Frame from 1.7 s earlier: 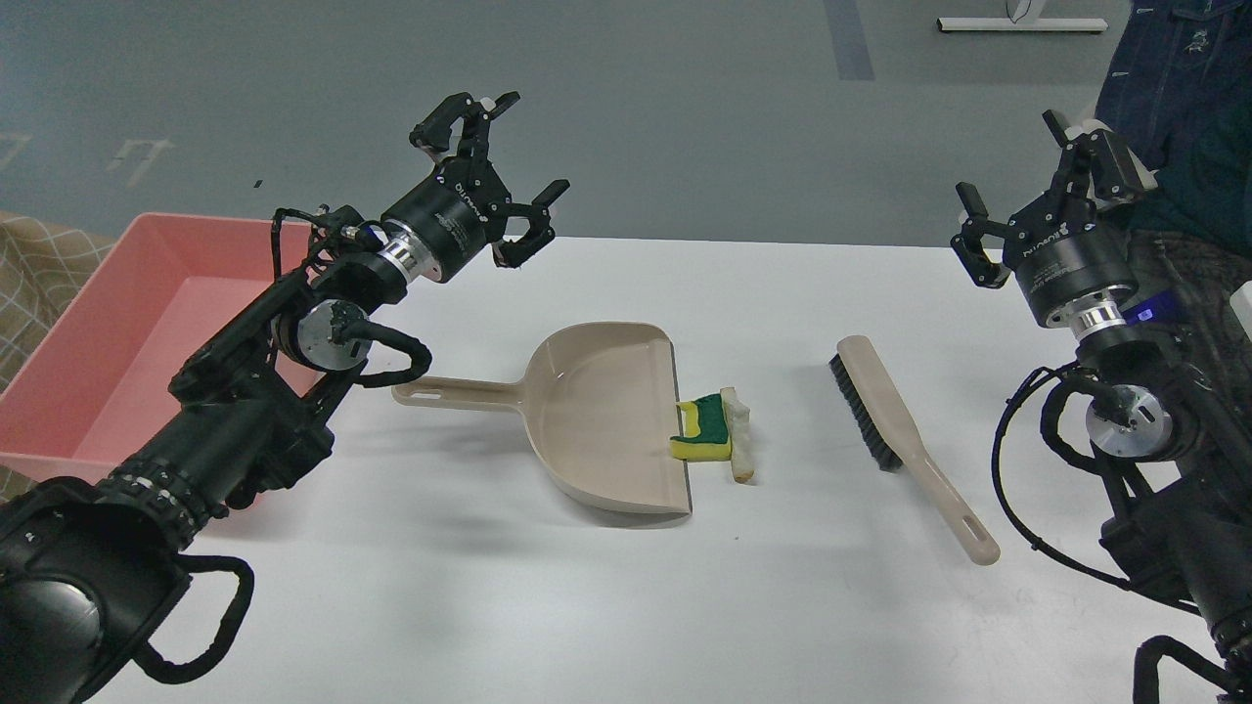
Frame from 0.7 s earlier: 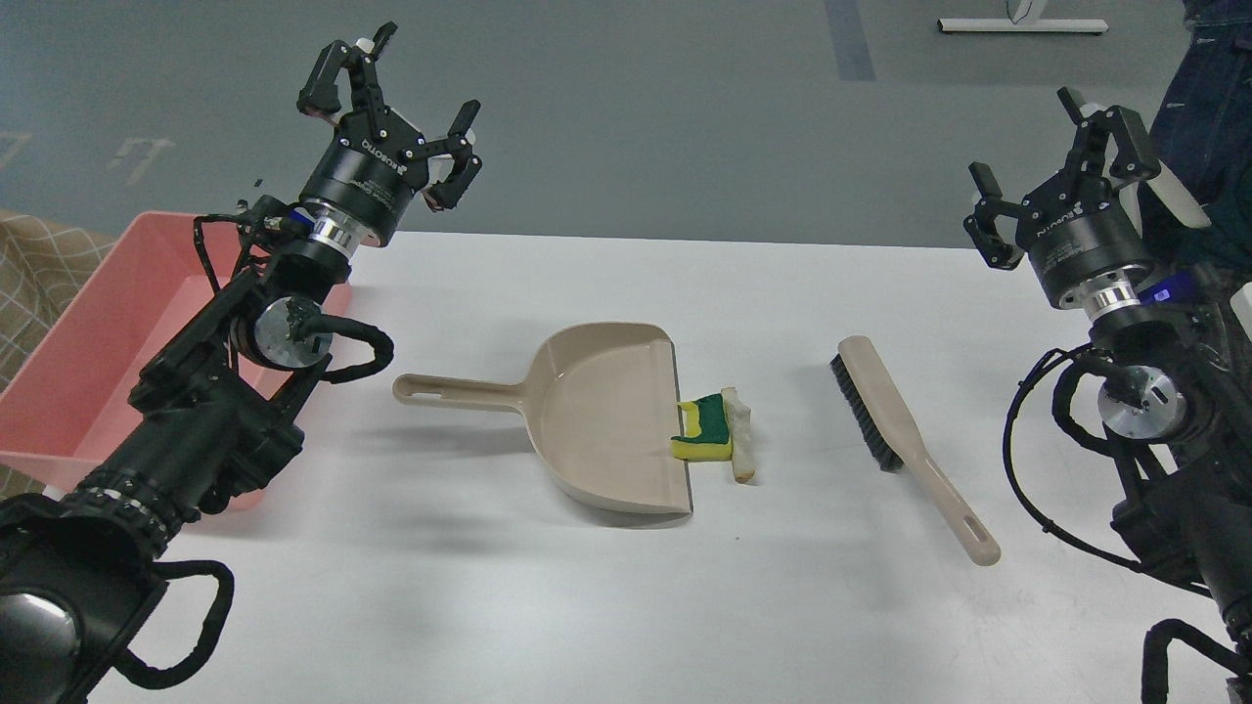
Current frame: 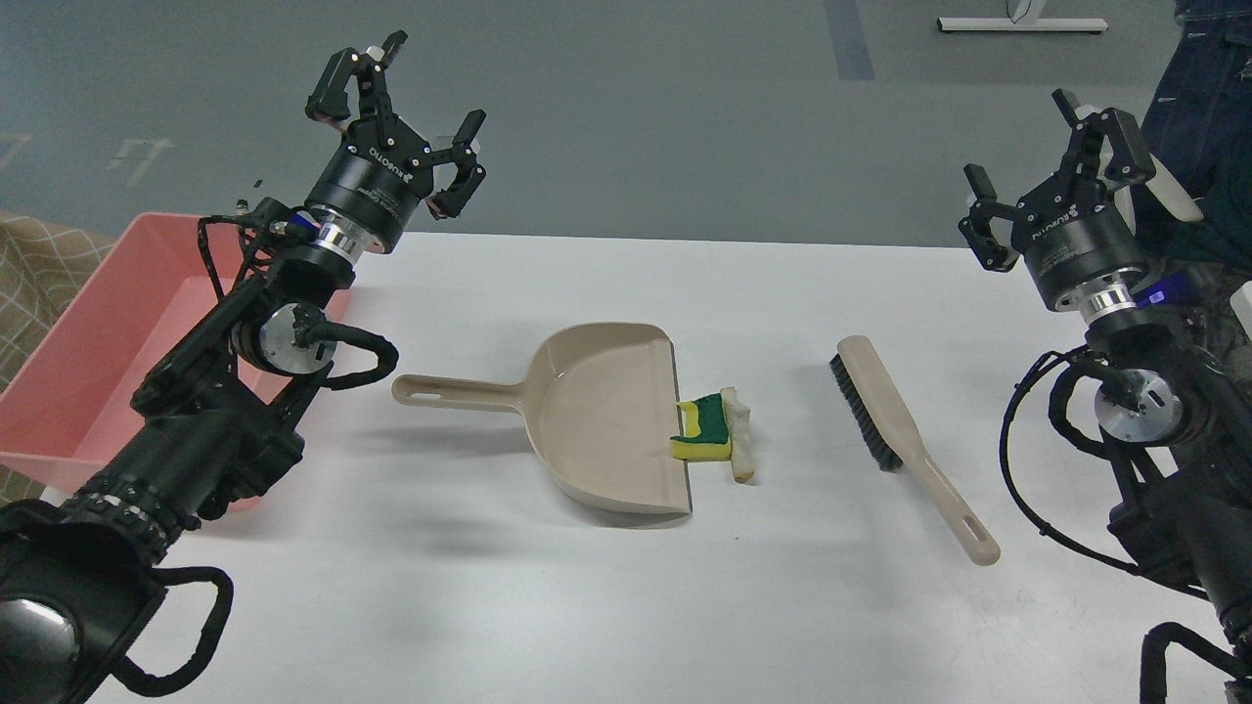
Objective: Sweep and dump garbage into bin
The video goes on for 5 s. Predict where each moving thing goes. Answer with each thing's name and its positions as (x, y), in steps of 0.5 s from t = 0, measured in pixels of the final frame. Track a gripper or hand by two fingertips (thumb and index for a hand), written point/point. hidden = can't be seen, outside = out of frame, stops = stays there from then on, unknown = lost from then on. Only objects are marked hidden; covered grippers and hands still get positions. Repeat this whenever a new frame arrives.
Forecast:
robot's left gripper: (404, 39)/(476, 110) (434, 50)/(498, 125) (426, 34)/(492, 111) (411, 46)/(478, 124) (380, 67)/(441, 149) (366, 176)/(395, 254) (403, 327)/(398, 378) (426, 380)/(417, 430) (459, 378)/(447, 427) (460, 369)/(447, 418) (466, 362)/(454, 404)
robot's right gripper: (1062, 94)/(976, 162) (1058, 93)/(972, 160) (1075, 89)/(989, 158) (1071, 93)/(985, 162) (1068, 90)/(983, 158) (1083, 97)/(997, 165) (1078, 102)/(993, 169) (1080, 107)/(995, 174) stops

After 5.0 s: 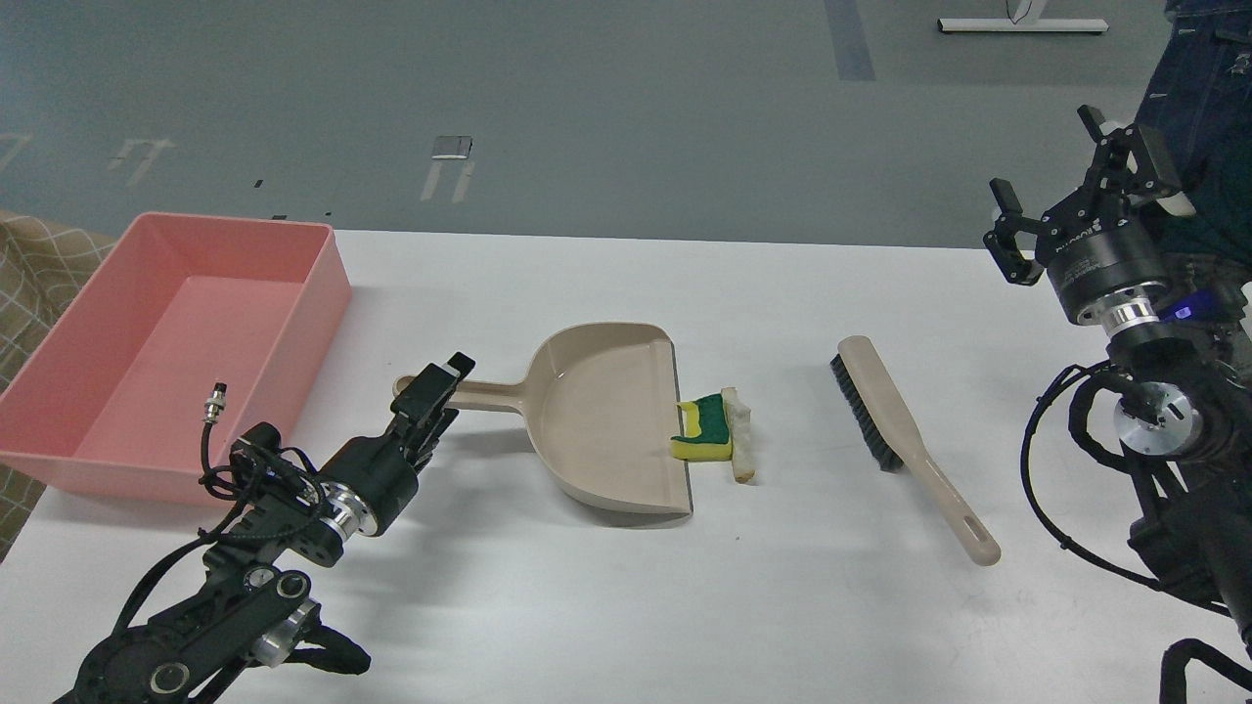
beige dustpan: (583, 415) (584, 412) (585, 410) (586, 406) (591, 404) (596, 401) (602, 410) stops
robot's left gripper: (467, 362)/(454, 404) (469, 372)/(465, 385) (466, 379)/(466, 379) (468, 368)/(468, 368) (476, 360)/(476, 360) (479, 361)/(479, 361) stops
robot's right gripper: (1088, 110)/(1003, 177) (1088, 111)/(1003, 177) (1096, 112)/(1012, 179) (1087, 181)/(1065, 258) (1034, 374)/(1085, 410) (966, 452)/(1025, 472) (945, 476)/(990, 491) (924, 493)/(963, 507) (923, 503)/(941, 508) (929, 499)/(929, 499) (909, 506)/(909, 506)

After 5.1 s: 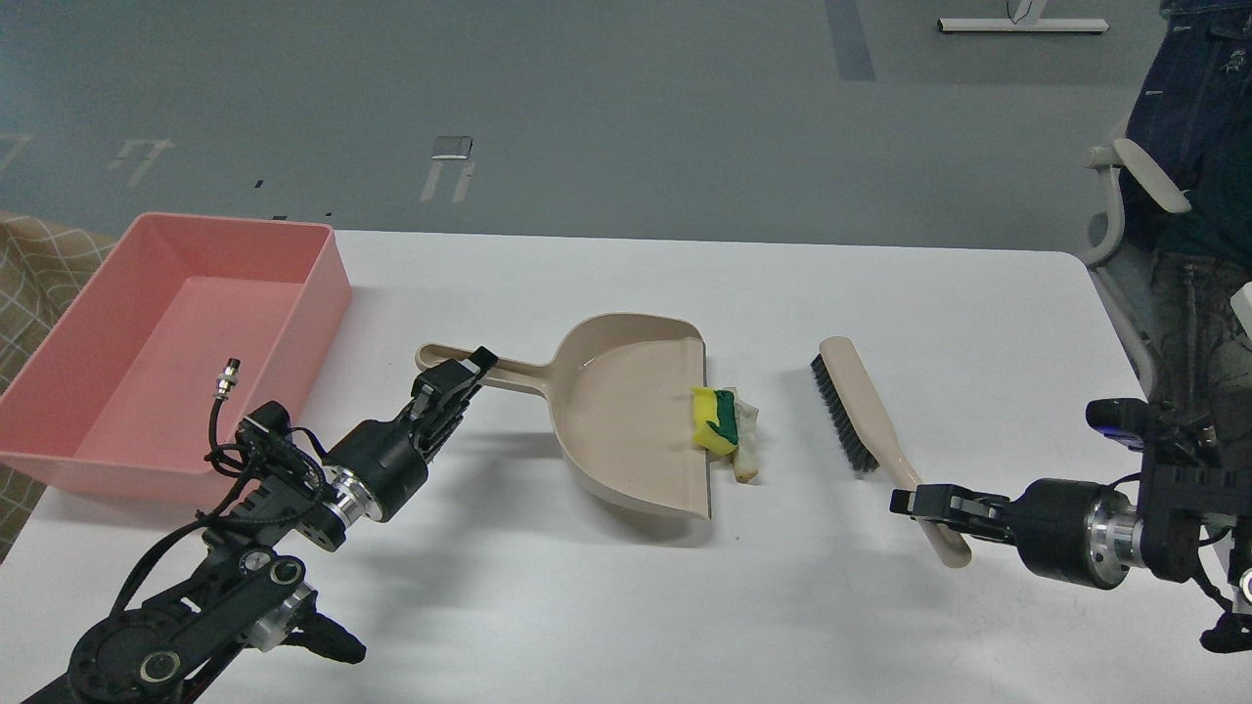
beige dustpan: (606, 405) (603, 415) (591, 420) (587, 422) (588, 422) (574, 391) (550, 337) (432, 215) (221, 194) (108, 189) (37, 163)
beige hand brush: (876, 438) (816, 446) (800, 450) (749, 454) (691, 443) (759, 363) (902, 252) (935, 332) (935, 336) (926, 336) (916, 336)
yellow-green sponge: (716, 420) (708, 426) (700, 428) (649, 422) (596, 423) (569, 397) (544, 347) (422, 234) (213, 212) (102, 211) (84, 237)
piece of bread: (743, 434) (739, 434) (738, 434) (697, 439) (653, 441) (627, 407) (604, 351) (489, 228) (288, 203) (189, 217) (168, 241)
robot's left gripper: (487, 363)/(487, 363) (486, 370)/(486, 370) (473, 373)/(473, 373) (472, 373)/(472, 373) (473, 373)/(473, 373) (466, 364)/(466, 364) (419, 319)/(419, 319) (294, 233)/(294, 233) (33, 201)/(33, 201) outside outside
robot's right gripper: (898, 508)/(898, 508) (837, 514)/(837, 514) (835, 518)/(835, 518) (771, 529)/(771, 529) (706, 516)/(706, 516) (734, 444)/(734, 444) (908, 327)/(908, 327) (939, 395)/(939, 395) (936, 401)/(936, 401) (926, 403)/(926, 403) (922, 403)/(922, 403)

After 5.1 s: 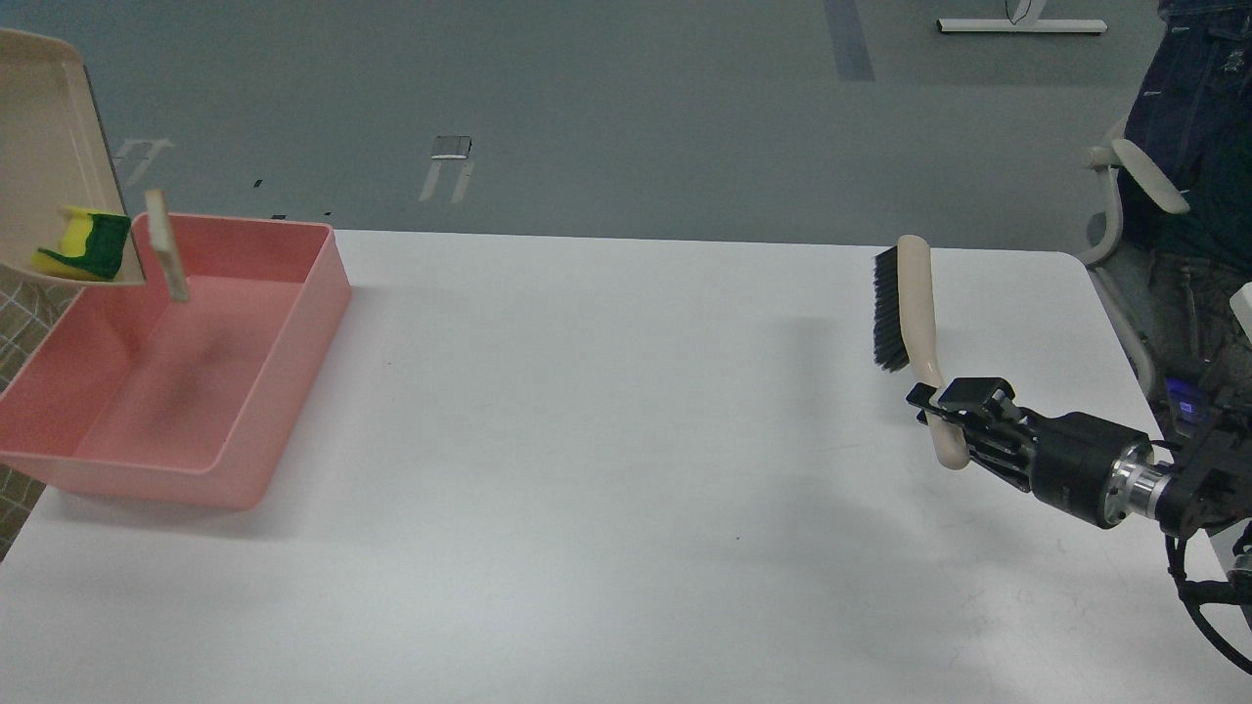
beige dustpan: (23, 156) (16, 121) (235, 201) (453, 282) (578, 365) (601, 385) (604, 397) stops
beige hand brush: (914, 336) (910, 336) (910, 346) (910, 356) (903, 390) (909, 405) (915, 410) (922, 412) (913, 438) stops
yellow-green sponge: (84, 244) (247, 364) stops
piece of bread: (166, 246) (272, 319) stops
human hand: outside outside outside outside outside outside (1248, 264)/(1234, 284) (1161, 234)/(1151, 257) (1160, 225)/(1153, 249) (1173, 243)/(1173, 265) (1158, 244)/(1156, 267)
robot's left gripper: outside outside outside (404, 215)/(404, 215) (474, 333)/(474, 333) (496, 341)/(481, 365) (496, 352)/(472, 395) (490, 401)/(469, 441) (467, 387)/(455, 432) (337, 293)/(364, 352) outside/(198, 57)
robot's right gripper: (916, 403)/(916, 403) (913, 403)/(913, 403) (914, 407)/(914, 407) (916, 420)/(916, 420) (913, 459)/(913, 459) (916, 470)/(916, 470) (919, 470)/(919, 470) (925, 464)/(938, 482) (933, 454)/(969, 506) (1047, 329)/(1075, 387) (1160, 109)/(1152, 189)

